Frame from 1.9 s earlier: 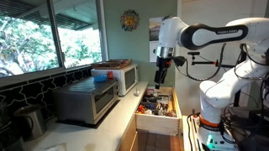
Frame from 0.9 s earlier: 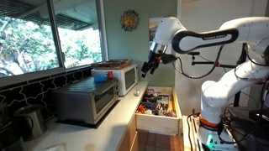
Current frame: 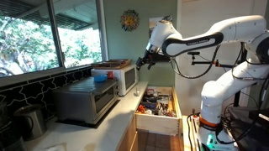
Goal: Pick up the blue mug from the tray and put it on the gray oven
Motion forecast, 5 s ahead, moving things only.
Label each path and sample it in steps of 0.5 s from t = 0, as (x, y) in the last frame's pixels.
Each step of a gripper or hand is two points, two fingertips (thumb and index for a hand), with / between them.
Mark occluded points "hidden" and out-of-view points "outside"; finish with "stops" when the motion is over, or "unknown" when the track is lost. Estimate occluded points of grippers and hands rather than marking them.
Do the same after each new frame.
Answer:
human hand: outside outside (244, 83)/(243, 86) (253, 84)/(250, 87) (238, 81)/(236, 84) (237, 80)/(234, 83) (256, 83)/(254, 86) (252, 87)/(251, 92) (251, 88)/(251, 93) (252, 89)/(251, 94) (253, 86)/(252, 91)
gripper: (148, 69)/(138, 70) (149, 69)/(140, 68) (144, 68)/(136, 66) (143, 67)/(135, 64) (142, 62)/(134, 60) (136, 60)/(129, 59) (134, 59)/(127, 58) (127, 62)/(121, 61) (124, 61)/(118, 60) (122, 63)/(117, 62) (119, 64)/(118, 64)

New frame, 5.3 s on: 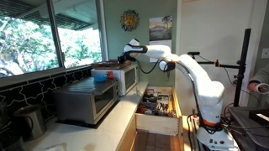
blue mug: (114, 64) (116, 61) (117, 58) (112, 53) (107, 47) (102, 47) (98, 51) (93, 54) (91, 56) (89, 59) (84, 69)
human hand: (254, 85)/(253, 90) (260, 79)/(258, 84) (265, 73)/(264, 78) (259, 67)/(257, 72) (253, 62)/(251, 66) outside outside outside (258, 66)/(256, 70) (258, 73)/(256, 76) (240, 78)/(238, 81)
gripper: (119, 64)/(119, 64) (121, 62)/(121, 62) (121, 56)/(121, 56) (114, 48)/(114, 48) (109, 45)/(109, 45) (109, 46)/(108, 46) (101, 48)/(101, 48) (98, 51)/(98, 51) (96, 54)/(96, 54) (95, 57)/(94, 57) (91, 65)/(91, 65)

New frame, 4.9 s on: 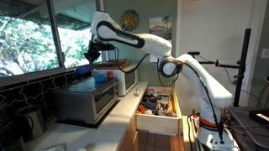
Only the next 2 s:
blue mug: (84, 69) (84, 72) (84, 75) (85, 78) (85, 82)
human hand: (238, 78)/(236, 81) (254, 77)/(252, 81) (263, 77)/(261, 81) stops
gripper: (91, 65)/(91, 65) (91, 69)/(90, 69) (91, 69)/(91, 69) (92, 72)/(91, 72) (91, 75)/(91, 76)

